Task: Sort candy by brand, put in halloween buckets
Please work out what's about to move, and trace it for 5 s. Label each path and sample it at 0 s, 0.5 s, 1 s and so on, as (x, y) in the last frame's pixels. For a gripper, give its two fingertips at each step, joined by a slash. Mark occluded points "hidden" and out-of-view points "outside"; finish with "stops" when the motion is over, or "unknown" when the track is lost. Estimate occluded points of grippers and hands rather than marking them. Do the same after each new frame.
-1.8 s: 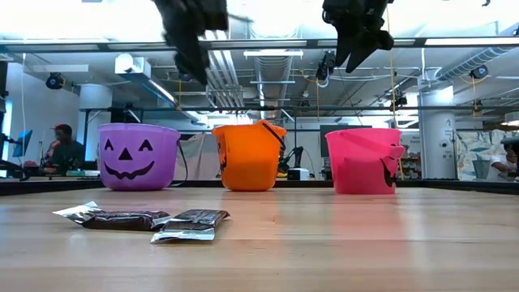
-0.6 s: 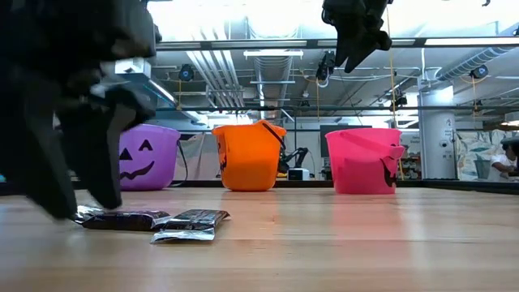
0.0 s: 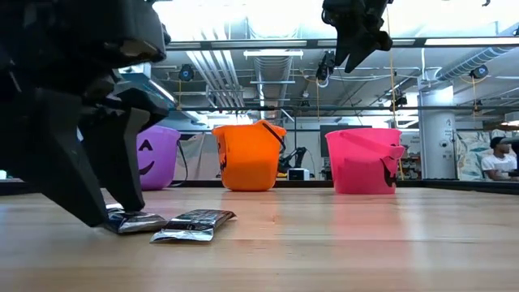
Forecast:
brown and silver candy bar: (128, 218) (128, 218) (141, 217) (136, 215) (126, 213) (87, 213) (87, 213) (87, 213) (92, 213) (91, 196) (92, 191)
robot's left gripper: (134, 212)/(103, 224) (140, 192)/(105, 202) (158, 220)/(125, 231) (143, 244)/(138, 246) (134, 214)/(134, 214) (108, 123)/(108, 123) (40, 180)/(57, 167) (46, 204)/(73, 184) (64, 228)/(90, 208) (70, 236)/(71, 235) (87, 175)/(87, 175)

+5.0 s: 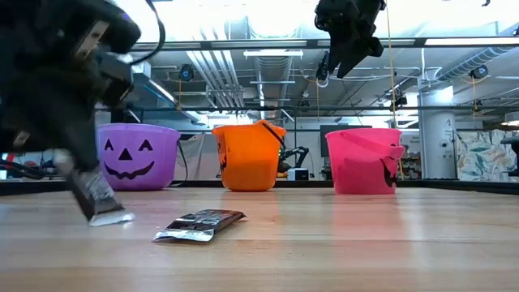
brown and silver candy bar: (92, 191) (142, 110) (155, 165) (163, 188) (166, 190) (168, 190) (170, 190) (169, 194) (165, 198) stops
robot's left gripper: (87, 175)/(87, 175) (128, 92)/(128, 92) (143, 56)/(143, 56) (155, 66)/(155, 66) (175, 118)/(175, 118) (172, 169)/(172, 169) (175, 178)/(175, 178) (180, 191)/(180, 191) (203, 130)/(203, 130) (164, 170)/(161, 173) (175, 175)/(170, 177)
robot's right gripper: (331, 72)/(339, 78) (331, 72)/(339, 78) (328, 71)/(336, 77) (325, 69)/(334, 77) (325, 72)/(334, 78) (328, 82)/(337, 88) (328, 82)/(337, 88) (329, 82)/(338, 88) (329, 82)/(337, 88) (326, 80)/(334, 87) (311, 73)/(320, 81)

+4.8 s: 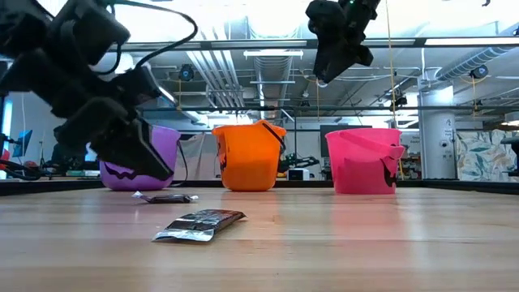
brown and silver candy bar: (165, 198) (166, 198) (167, 196) (167, 187) (172, 193) (175, 199) (174, 197) (174, 190) (186, 172) (197, 154) (203, 127)
robot's left gripper: (173, 174)/(170, 176) (177, 191)/(173, 194) (176, 219)/(175, 220) (179, 199)/(179, 199) (181, 160)/(181, 160) (182, 152)/(182, 152) (154, 194)/(154, 194) (150, 205)/(150, 205) (150, 211)/(150, 211) (156, 185)/(156, 185) (179, 100)/(179, 99)
robot's right gripper: (316, 76)/(325, 83) (310, 72)/(318, 80) (310, 72)/(318, 80) (309, 76)/(317, 83) (305, 81)/(314, 90) (291, 85)/(301, 99) (244, 143)/(259, 155) (208, 177)/(231, 196) (177, 173)/(199, 197) (193, 180)/(194, 181) (237, 119)/(237, 120)

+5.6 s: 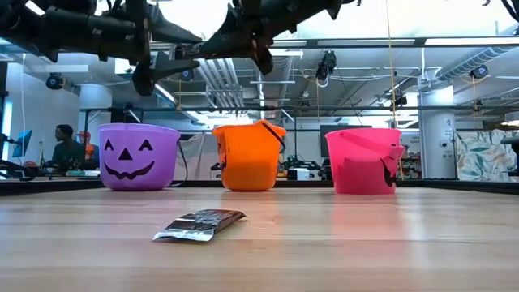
brown and silver candy bar: (178, 53) (183, 51) (180, 67) (157, 99) (135, 110) hidden hidden hidden hidden hidden hidden
brown and silver candy bar: (200, 224) (200, 224) (200, 224) (200, 224) (200, 224) (200, 224) (200, 224) (196, 225) (192, 198) (202, 117) (210, 44)
robot's left gripper: (199, 62)/(201, 42) (208, 48)/(208, 35) (207, 49)/(207, 49) (138, 94)/(139, 94) (135, 116)/(140, 115) (147, 99)/(154, 94) (176, 37)/(183, 24) outside outside outside outside
robot's right gripper: (204, 53)/(204, 54) (203, 48)/(204, 49) (210, 60)/(216, 69) (220, 71)/(231, 86) (222, 73)/(234, 88) (255, 69)/(250, 85) (274, 100)/(243, 106) (239, 211)/(206, 201) (232, 254)/(222, 249) (229, 134)/(228, 134) (232, 21)/(232, 21)

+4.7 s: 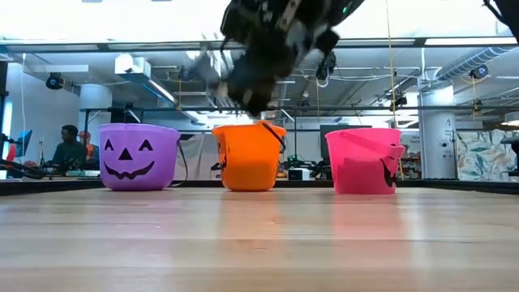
brown and silver candy bar: (208, 75) (212, 23) (206, 9) (205, 5) (207, 4) (207, 5) (204, 7) (184, 38) (136, 112) hidden hidden
robot's left gripper: outside outside (182, 3)/outside outside outside outside outside (173, 57)/(173, 57) (140, 111)/(141, 110) (140, 112)/(148, 107) outside
robot's right gripper: (228, 82)/(228, 82) (231, 14)/(231, 15) (219, 14)/(219, 15) (216, 8)/(216, 9) (217, 10)/(217, 11) (220, 14)/(220, 14) (216, 17)/(216, 17) (239, 60)/(238, 65) (235, 58)/(235, 63) (234, 56)/(234, 62) outside

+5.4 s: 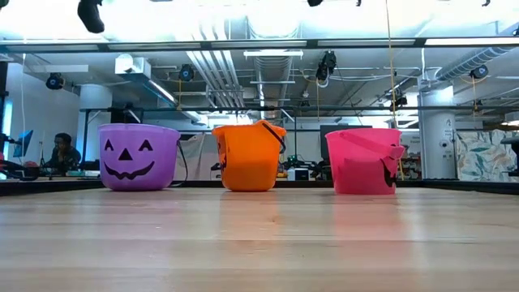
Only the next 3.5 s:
robot's left gripper: outside outside (117, 13)/(108, 3) (125, 46)/(118, 39) (126, 50)/(119, 43) stops
robot's right gripper: outside outside (417, 10)/(412, 14) outside/(433, 2) (431, 14)/(425, 18) stops

